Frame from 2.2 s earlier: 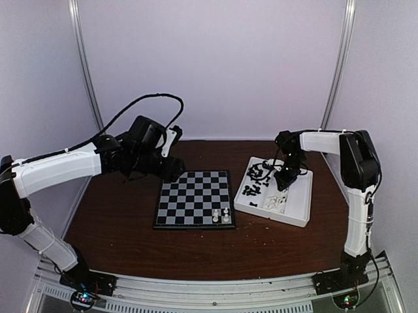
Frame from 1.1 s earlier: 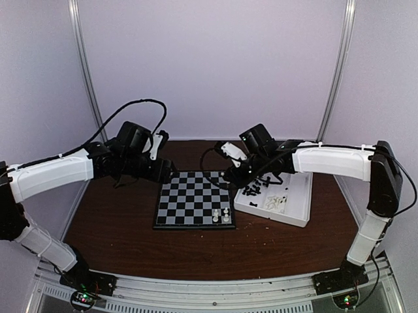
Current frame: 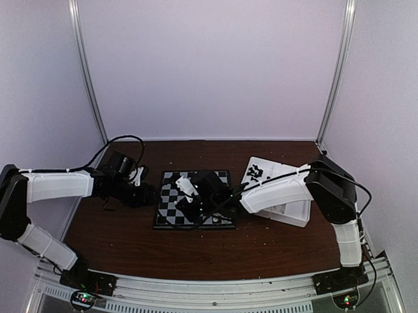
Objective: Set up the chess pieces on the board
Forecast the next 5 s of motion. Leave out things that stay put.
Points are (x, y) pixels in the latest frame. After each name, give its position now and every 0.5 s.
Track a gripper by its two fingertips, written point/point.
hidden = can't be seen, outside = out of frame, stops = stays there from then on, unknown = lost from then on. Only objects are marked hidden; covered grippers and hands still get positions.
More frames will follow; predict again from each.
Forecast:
white chess queen: (176, 203) hidden hidden hidden (175, 206) (176, 210) (177, 211) (177, 211) (177, 211) (182, 212) (187, 215)
robot's left gripper: (149, 203)/(162, 201) (155, 210)/(167, 207) (159, 206)/(170, 204) (162, 207)/(173, 206) (164, 210)/(174, 209) (154, 198)/(165, 198) (165, 199)/(177, 203) (171, 205)/(179, 208) (175, 206)/(179, 208) (180, 206)/(182, 207) (187, 210)/(189, 211)
robot's right gripper: (178, 206)/(180, 205) (177, 210)/(178, 208) (176, 209)/(177, 208) (175, 211)/(177, 209) (174, 213)/(178, 208) (176, 208)/(189, 196) (199, 179)/(224, 164) (264, 164)/(289, 160) (270, 178)/(295, 173) stops

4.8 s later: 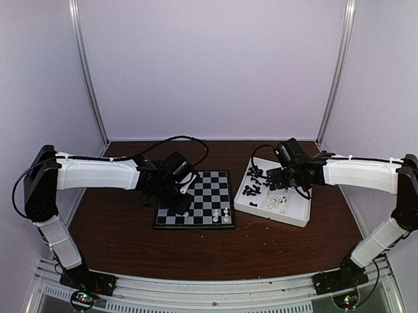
robot's left gripper: (185, 208)/(187, 209) (187, 213)/(190, 214) (188, 214)/(191, 215) (184, 210)/(195, 216) (166, 181)/(190, 192) (156, 177)/(181, 188) (157, 178)/(182, 190) (156, 177)/(181, 189) (158, 179)/(182, 190) (149, 182)/(174, 190) (141, 184)/(165, 189)
robot's right gripper: (272, 179)/(297, 173) (272, 179)/(297, 174) (273, 179)/(297, 174) (276, 182)/(296, 177) (286, 191)/(294, 190) (277, 197)/(281, 196) (277, 202)/(280, 201) (277, 199)/(279, 198) (253, 186)/(254, 185) (214, 196)/(216, 195) (204, 205)/(205, 204)

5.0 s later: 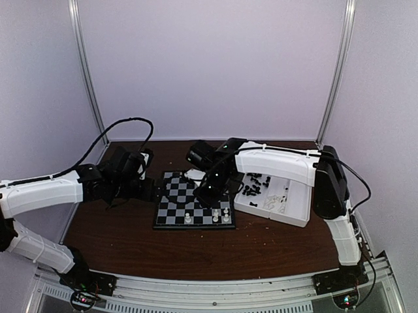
robot's left gripper: (141, 184)/(165, 189) (140, 184)/(165, 189) (140, 184)/(164, 189) (140, 185)/(165, 190) (140, 185)/(165, 190) (140, 185)/(164, 190) (134, 179)/(159, 185) stops
robot's right gripper: (204, 206)/(205, 205) (207, 212)/(208, 211) (209, 214)/(210, 213) (209, 213)/(210, 212) (208, 213)/(210, 210) (206, 213)/(211, 207) (217, 187)/(223, 182) (269, 190)/(274, 187) (273, 196)/(276, 195) (273, 198)/(278, 195) (270, 199)/(276, 195)

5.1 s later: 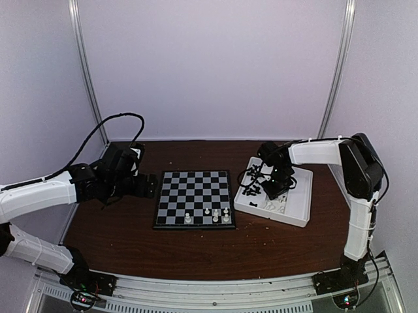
white chess knight: (270, 200) (269, 199) (269, 198) hidden (225, 175) (220, 176) hidden hidden hidden (192, 189) (168, 205)
robot's left gripper: (132, 178)/(157, 183) (133, 179)/(158, 184) (132, 179)/(157, 184) (147, 177)/(170, 179) (201, 175)/(212, 170) (215, 177)/(220, 172) (217, 178)/(221, 174) (219, 177)/(220, 175) (219, 178)/(220, 177) (188, 181)/(189, 181) (164, 204)/(165, 204)
robot's right gripper: (271, 199)/(276, 195) (270, 197)/(275, 195) (272, 191)/(275, 190) (255, 181)/(258, 179) (228, 181)/(231, 178) (220, 182)/(223, 179) (219, 181)/(222, 178) (218, 182)/(221, 179) (216, 184)/(224, 174) (230, 180)/(247, 164) (249, 170)/(273, 161)

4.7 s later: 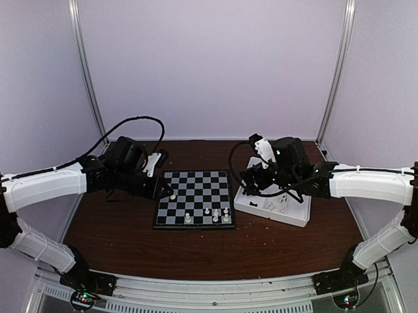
white chess knight: (172, 196) (163, 212) (166, 215) (167, 217) (168, 218) hidden hidden (170, 218) stops
robot's left gripper: (171, 192)/(172, 193) (163, 210)/(163, 210) (167, 210)/(167, 210) (167, 217)/(168, 217) (169, 216)/(170, 217) (170, 216)/(171, 216) (166, 211)/(175, 215) (156, 184)/(173, 191) (153, 176)/(171, 184) stops
robot's right gripper: (241, 174)/(264, 161) (251, 169)/(276, 161) (254, 170)/(278, 162) (255, 168)/(280, 160) (256, 167)/(281, 159) (258, 167)/(283, 159) (258, 167)/(283, 159) (278, 164)/(294, 162) (277, 194)/(283, 191) (276, 200)/(281, 198) (276, 200)/(280, 198)

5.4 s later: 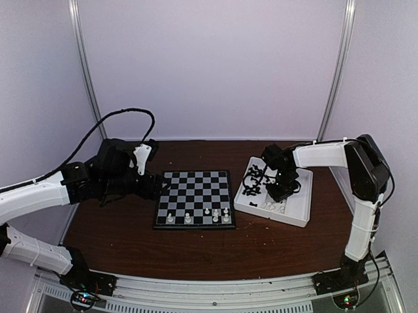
robot's right gripper: (277, 200)/(282, 198) (279, 201)/(283, 199) (280, 201)/(283, 200) (279, 198)/(282, 196) (280, 201)/(284, 199) (280, 203)/(284, 201) (282, 205)/(285, 203) (280, 207)/(285, 204) (282, 207)/(284, 205) (281, 194)/(283, 192) (269, 189)/(272, 186)

